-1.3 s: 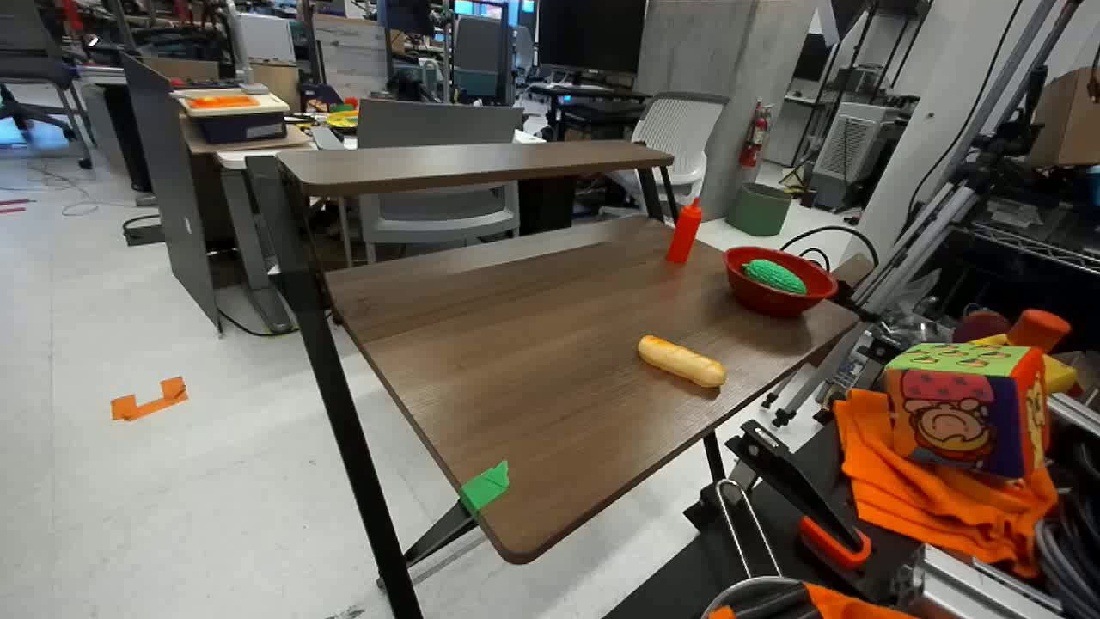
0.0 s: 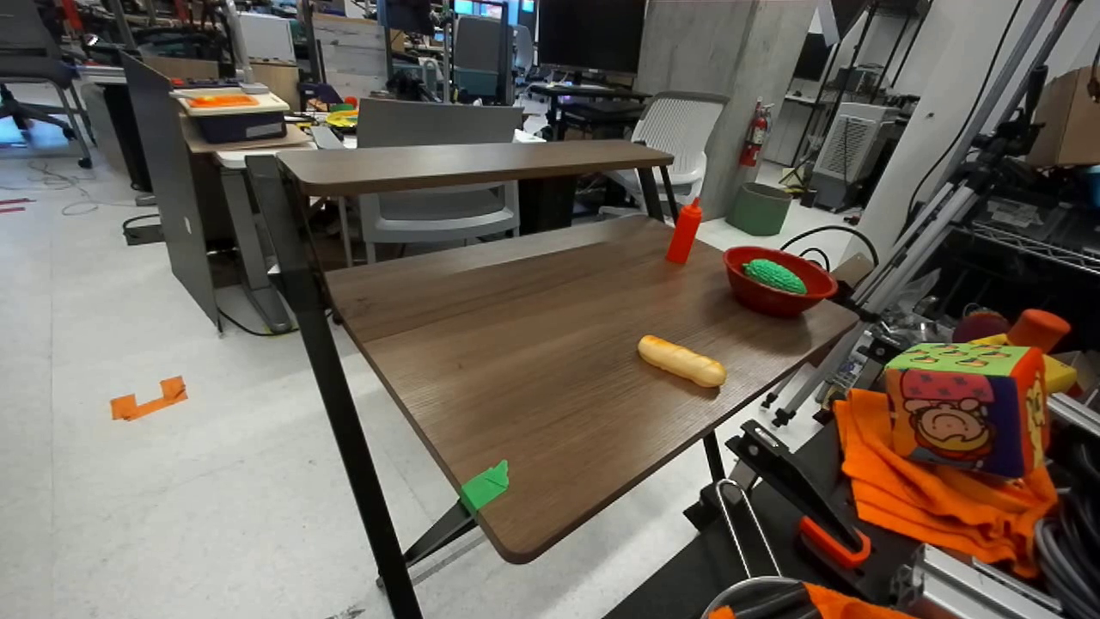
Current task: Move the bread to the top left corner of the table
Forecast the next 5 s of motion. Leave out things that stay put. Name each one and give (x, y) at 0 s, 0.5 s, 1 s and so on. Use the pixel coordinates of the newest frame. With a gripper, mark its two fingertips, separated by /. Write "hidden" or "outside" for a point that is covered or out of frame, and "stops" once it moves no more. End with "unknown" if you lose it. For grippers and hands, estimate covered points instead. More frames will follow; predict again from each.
toy bread roll: (682, 361) (682, 361) (682, 361) (682, 361) (682, 364) (682, 366) (637, 322) (574, 297) (502, 288) (458, 316) (446, 335)
gripper: outside (897, 85)/(876, 93) (777, 218)/(749, 238) (724, 300)/(687, 327) (694, 331)/(653, 363) (669, 355)/(649, 372) (642, 332)/(621, 345) (552, 230)/(522, 235) (503, 259)/(470, 265) (466, 310)/(433, 317) (470, 315)/(409, 331)

